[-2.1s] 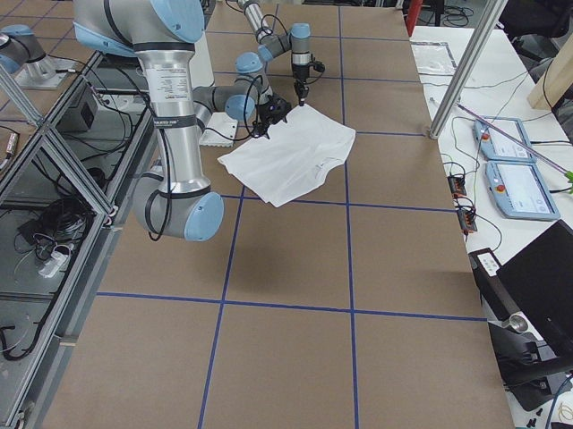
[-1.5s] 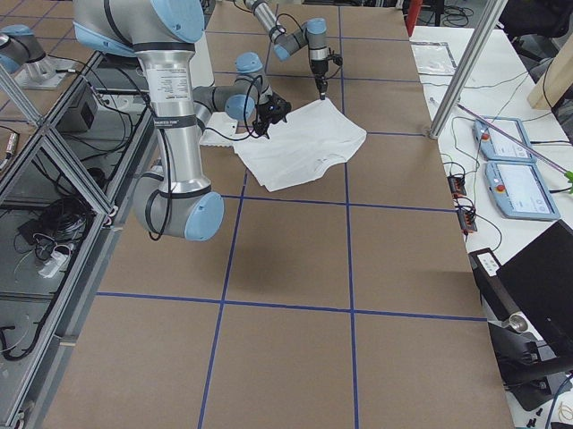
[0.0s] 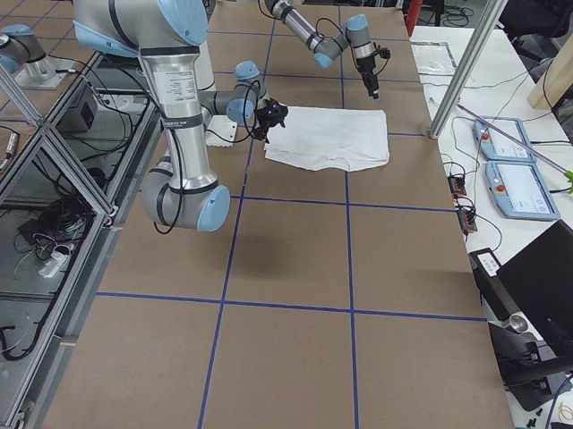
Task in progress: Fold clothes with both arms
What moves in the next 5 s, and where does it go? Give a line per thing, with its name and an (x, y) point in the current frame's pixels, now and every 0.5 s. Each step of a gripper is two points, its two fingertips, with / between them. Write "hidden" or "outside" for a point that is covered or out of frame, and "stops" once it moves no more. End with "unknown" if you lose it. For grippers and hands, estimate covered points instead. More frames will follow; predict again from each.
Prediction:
robot's right gripper: (283, 129)/(268, 143) (277, 136)/(263, 150) (275, 139)/(262, 151) (272, 145)/(266, 150) (270, 146)/(270, 146) (274, 143)/(274, 143) (265, 151)/(265, 151) (270, 148)/(266, 152) (276, 145)/(268, 152) (280, 148)/(271, 156) (279, 150)/(268, 159)

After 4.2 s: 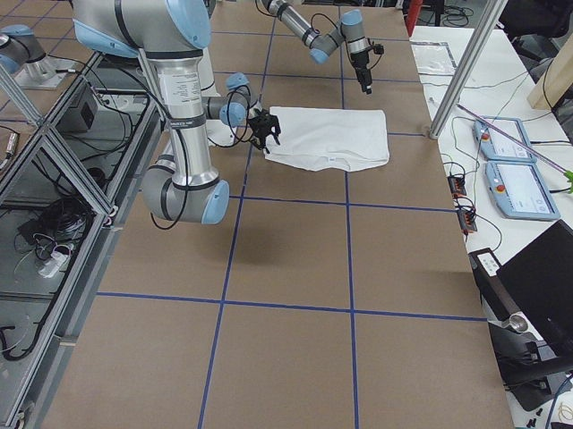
robot's left gripper: (365, 93)/(369, 95) (365, 93)/(369, 95) (365, 93)/(369, 95) (365, 93)/(369, 95) (364, 93)/(368, 95) (364, 93)/(368, 95) (347, 92)/(351, 92) (305, 94)/(310, 94) (276, 103)/(281, 106) (271, 108)/(275, 111) (273, 109)/(273, 109)
robot's right gripper: (278, 145)/(269, 153) (281, 149)/(270, 157) (277, 151)/(266, 160) (276, 151)/(265, 160) (275, 154)/(267, 160) (270, 153)/(269, 154) (269, 150)/(268, 151) stops

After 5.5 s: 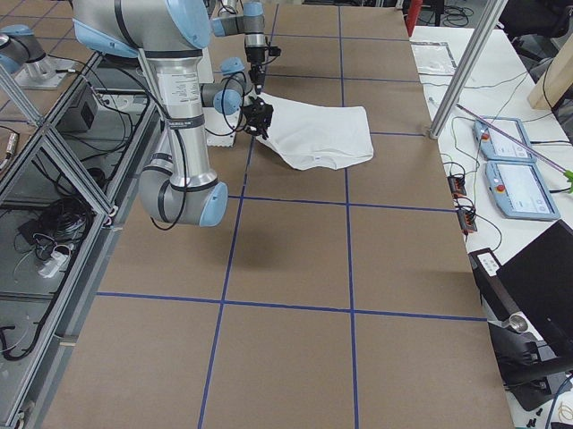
robot's left gripper: (259, 95)/(259, 95) (263, 74)/(263, 74) (306, 81)/(306, 81) (335, 90)/(336, 90) (354, 78)/(359, 81) (359, 63)/(360, 68) (366, 26)/(362, 34) outside outside outside outside
robot's right gripper: (267, 138)/(265, 139) (271, 121)/(269, 122) (313, 120)/(312, 121) (346, 133)/(344, 136) (379, 146)/(372, 159) (389, 174)/(383, 193) (399, 215)/(397, 240) (387, 255)/(389, 285) (375, 262)/(376, 293) (364, 262)/(365, 293) (360, 245)/(362, 275)

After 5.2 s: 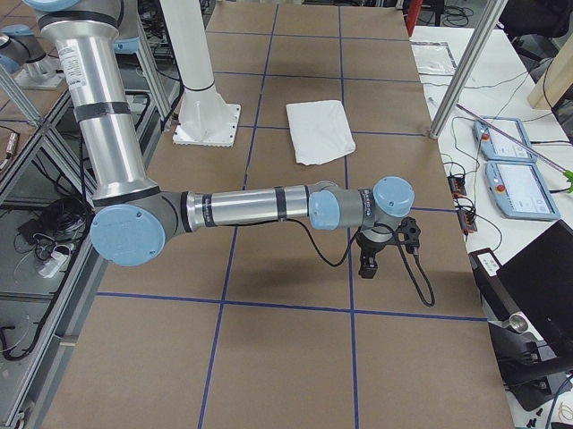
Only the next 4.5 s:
robot's right gripper: (360, 244)/(362, 273) (357, 247)/(359, 276) (352, 252)/(353, 281) (347, 255)/(347, 284) (344, 256)/(343, 286) (344, 255)/(344, 285) (348, 251)/(350, 280) (349, 248)/(351, 278) (351, 245)/(354, 274) (351, 245)/(355, 275)

